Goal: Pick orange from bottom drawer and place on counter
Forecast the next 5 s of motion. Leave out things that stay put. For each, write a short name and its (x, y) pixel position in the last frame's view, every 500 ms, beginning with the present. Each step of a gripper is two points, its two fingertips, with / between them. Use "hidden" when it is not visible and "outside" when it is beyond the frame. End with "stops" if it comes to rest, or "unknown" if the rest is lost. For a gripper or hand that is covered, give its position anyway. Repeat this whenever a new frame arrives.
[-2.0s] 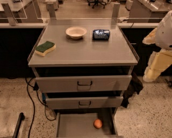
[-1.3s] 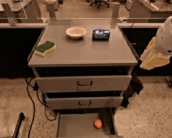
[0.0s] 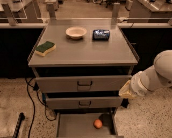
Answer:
robot gripper with yellow fingers: (119, 93)/(120, 95) (117, 100)/(117, 102) (115, 108)/(115, 110) (112, 120)/(112, 121) (111, 121)/(111, 122) (109, 122)/(109, 124) (107, 124)/(107, 126) (105, 126)/(106, 127) (104, 125)/(105, 127) (104, 122)/(102, 128) (103, 118)/(100, 131)

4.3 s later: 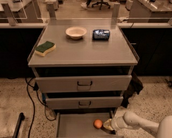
robot gripper with yellow fingers: (103, 124)/(104, 126) (103, 118)/(101, 131) (103, 116)/(100, 132) (102, 115)/(98, 131) (100, 116)/(97, 132) (99, 116)/(96, 132) (98, 116)/(96, 133) (97, 118)/(95, 131) (96, 119)/(96, 129) (96, 118)/(95, 129) (95, 117)/(94, 128)

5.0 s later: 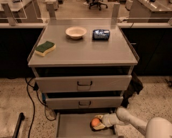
orange: (96, 123) (97, 122) (100, 120) (99, 117) (100, 116) (100, 109) (100, 103) (101, 91) (102, 72) (102, 66) (102, 59)
robot gripper with yellow fingers: (95, 117)/(94, 128) (96, 116)/(94, 128) (99, 114)/(97, 126) (98, 111)/(96, 124) (98, 109)/(97, 123) (98, 102)/(97, 116) (98, 95)/(97, 110) (98, 83)/(96, 99) (100, 63)/(97, 81) (100, 56)/(97, 74) (100, 50)/(97, 68)

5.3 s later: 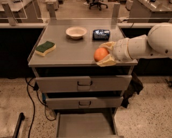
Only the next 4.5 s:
orange: (102, 55) (99, 51) (97, 47) (96, 44) (95, 45) (95, 47) (95, 49) stops
robot gripper with yellow fingers: (99, 46)/(97, 64) (98, 43)/(95, 59) (96, 39)/(93, 54) (95, 37)/(91, 50) (95, 37)/(90, 51) (95, 40)/(89, 52) (95, 42)/(89, 54) stops

